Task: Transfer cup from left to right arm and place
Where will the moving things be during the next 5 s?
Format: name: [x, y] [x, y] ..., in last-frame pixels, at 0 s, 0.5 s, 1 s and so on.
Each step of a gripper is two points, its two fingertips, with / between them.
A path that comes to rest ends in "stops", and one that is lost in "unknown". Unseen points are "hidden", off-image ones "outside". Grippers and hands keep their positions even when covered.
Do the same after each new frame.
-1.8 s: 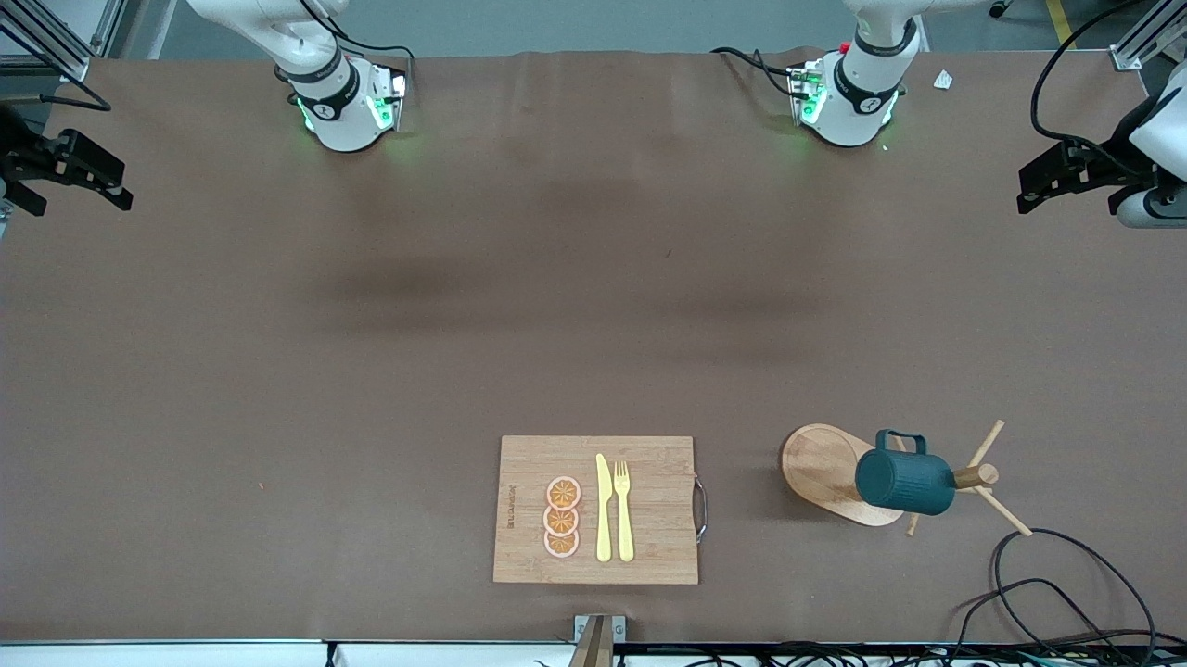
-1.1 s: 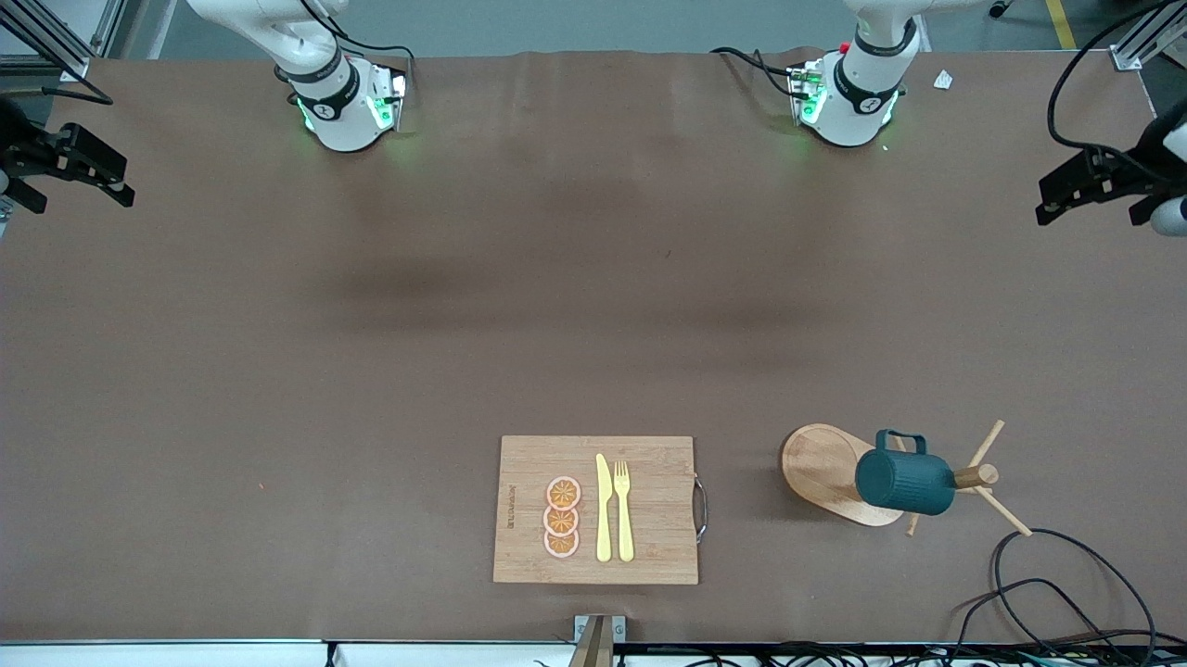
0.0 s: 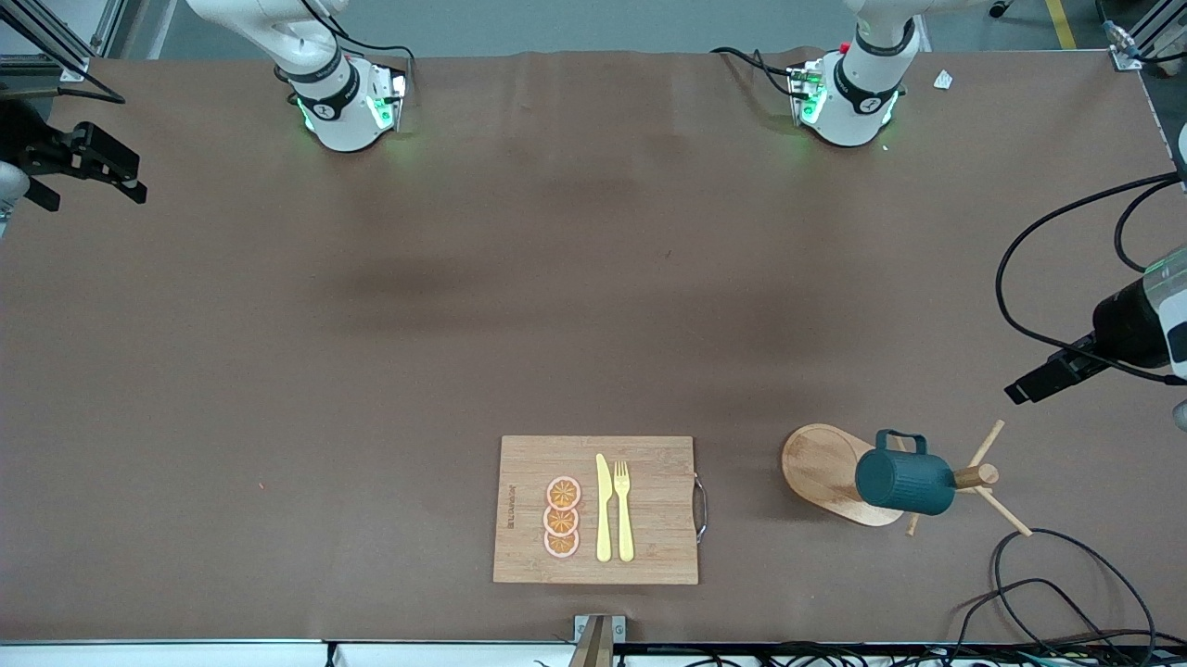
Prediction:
dark teal cup: [903, 478] [903, 478] [903, 478] [903, 478] [903, 478] [903, 478] [903, 478] [903, 478] [900, 479] [895, 475] [837, 453]
robot's left gripper: [1013, 396]/[1064, 364] [975, 438]/[999, 388] [969, 470]/[977, 412] [951, 494]/[947, 433] [948, 516]/[935, 453] [935, 518]/[920, 455] [918, 516]/[906, 453] [905, 514]/[894, 452] [900, 512]/[891, 455] [897, 505]/[890, 450] [838, 483]/[847, 431]
robot's right gripper: [61, 204]/[141, 197] [62, 210]/[142, 203] [57, 216]/[137, 210] [58, 213]/[138, 207] [59, 211]/[138, 205] [54, 210]/[134, 204] [48, 209]/[125, 206] [43, 214]/[121, 212] [46, 218]/[124, 215] [74, 221]/[153, 214] [72, 224]/[152, 216]

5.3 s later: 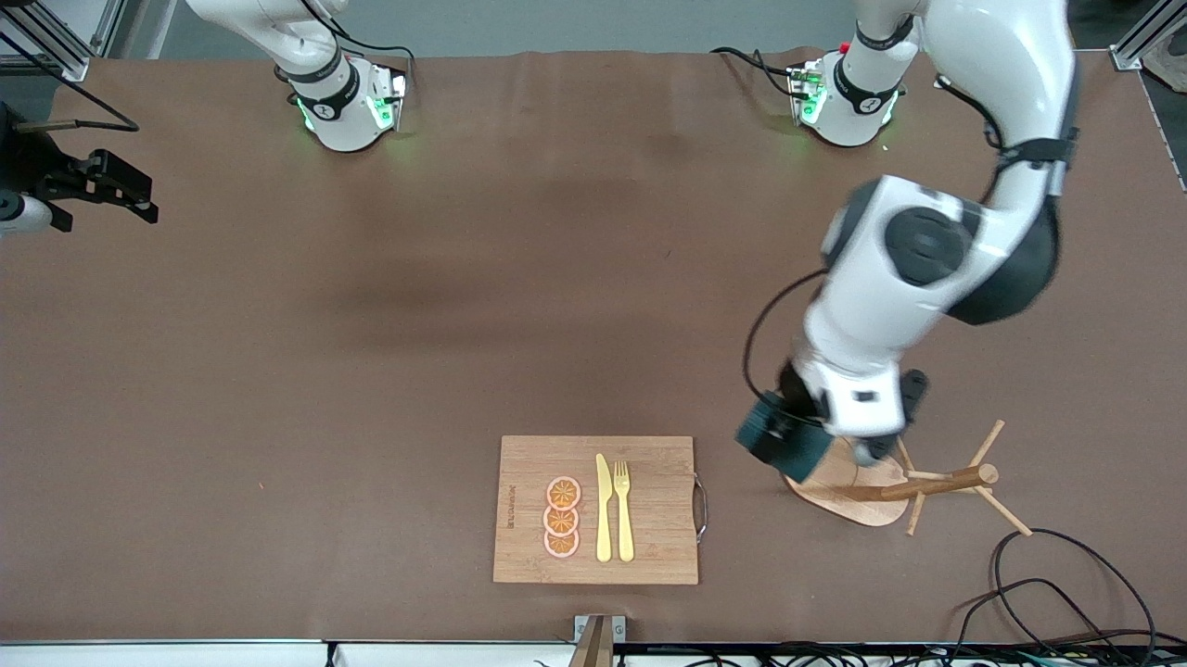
dark teal cup: [784, 437] [696, 414] [633, 390] [582, 365] [546, 349] [530, 341] stops
robot's left gripper: [759, 454]/[788, 412] [654, 412]/[700, 384] [580, 386]/[628, 370] [536, 353]/[580, 341] [525, 359]/[569, 355] [508, 347]/[552, 348] [513, 351]/[559, 353] [507, 336]/[555, 339] [520, 286]/[566, 275] [521, 259]/[565, 238] [551, 275]/[595, 242]
robot's right gripper: [73, 224]/[153, 216] [72, 225]/[151, 215] [71, 225]/[151, 215] [71, 225]/[151, 215] [74, 222]/[153, 211] [76, 222]/[155, 211] [79, 222]/[157, 211] [80, 221]/[158, 210] [108, 217]/[183, 212] [159, 255]/[231, 250] [246, 330]/[309, 327]

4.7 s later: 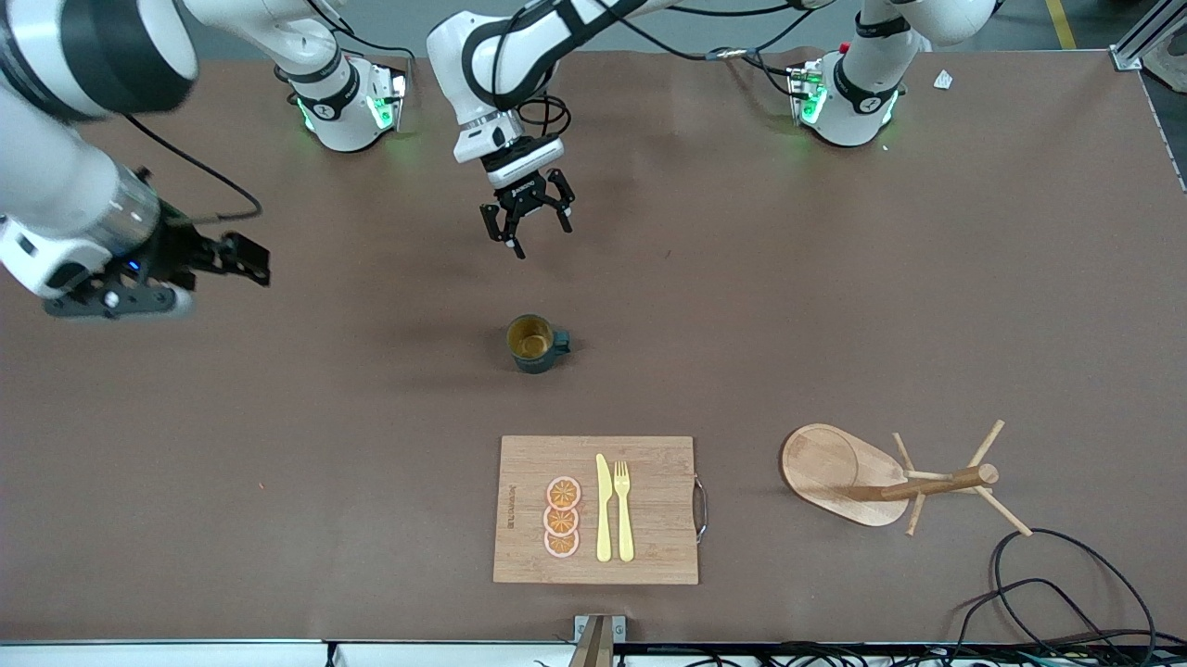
robot's left gripper: [525, 256]/[567, 232] [561, 275]/[608, 241] [653, 274]/[711, 239] [849, 282]/[926, 257] [987, 277]/[1075, 268] [997, 275]/[1086, 267] [1003, 253]/[1087, 243] [1020, 241]/[1108, 242] [1036, 230]/[1125, 232] [1026, 230]/[1114, 233] [1026, 231]/[1114, 233]
robot's right gripper: [196, 284]/[265, 280] [270, 337]/[333, 336] [375, 347]/[431, 355] [446, 360]/[500, 367] [459, 365]/[512, 365] [454, 357]/[506, 353] [467, 348]/[518, 342] [471, 345]/[518, 340] [492, 335]/[526, 332] [511, 332]/[517, 332] [507, 333]/[509, 333]

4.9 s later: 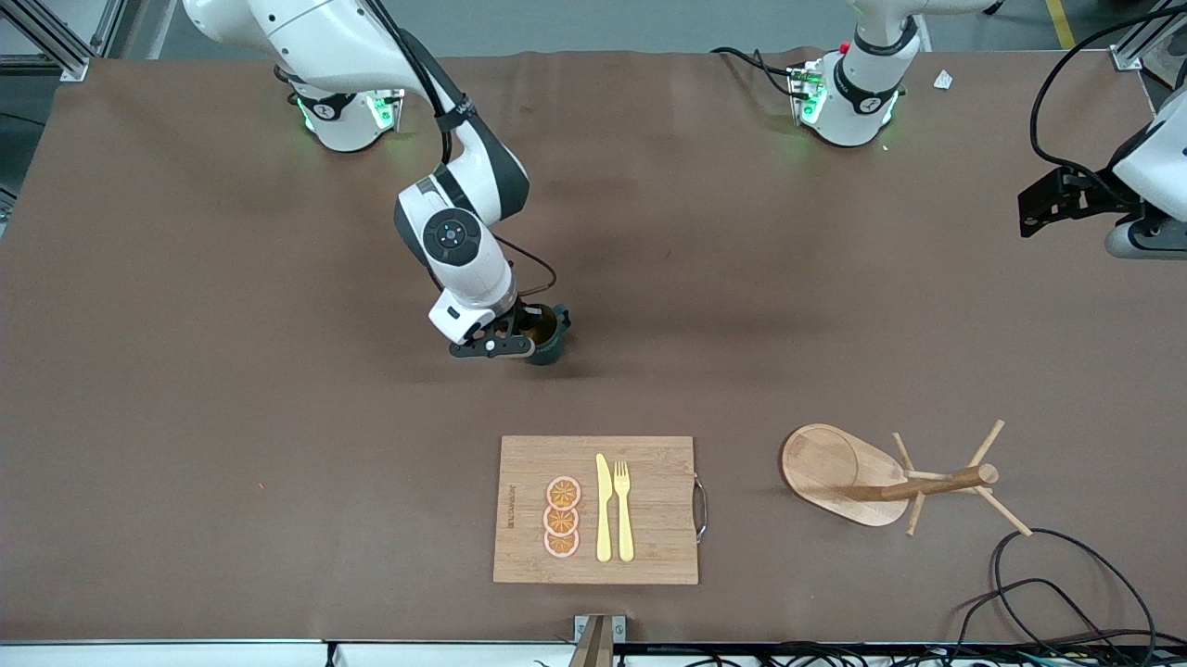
dark teal cup: [540, 335] [493, 334] [447, 332] [373, 346] [293, 363] [246, 372] stops
robot's left gripper: [1026, 231]/[1114, 233] [1027, 233]/[1115, 233] [1029, 235]/[1117, 233] [1030, 235]/[1118, 232] [1030, 235]/[1118, 232] [1031, 235]/[1118, 232] [1032, 235]/[1120, 232] [1032, 235]/[1120, 232] [1016, 233]/[1101, 234] [980, 234]/[1061, 238] [985, 225]/[1066, 229]
robot's right gripper: [513, 333]/[515, 332] [478, 335]/[480, 334] [426, 343]/[428, 341] [324, 366]/[325, 363] [253, 378]/[253, 375] [241, 391]/[240, 388] [229, 388]/[229, 384] [233, 390]/[230, 380] [235, 405]/[222, 363] [200, 393]/[205, 340] [136, 335]/[171, 279]

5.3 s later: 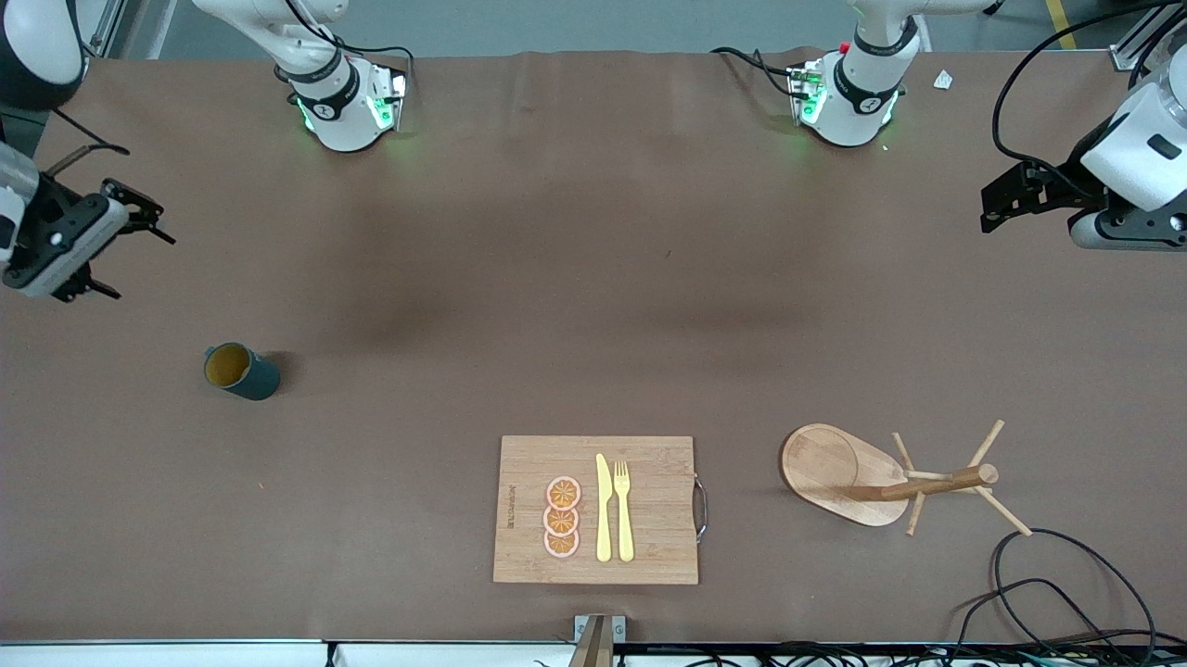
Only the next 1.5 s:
robot's right gripper: [117, 291]/[168, 242] [121, 230]/[187, 200] [124, 196]/[197, 182] [68, 225]/[145, 214]

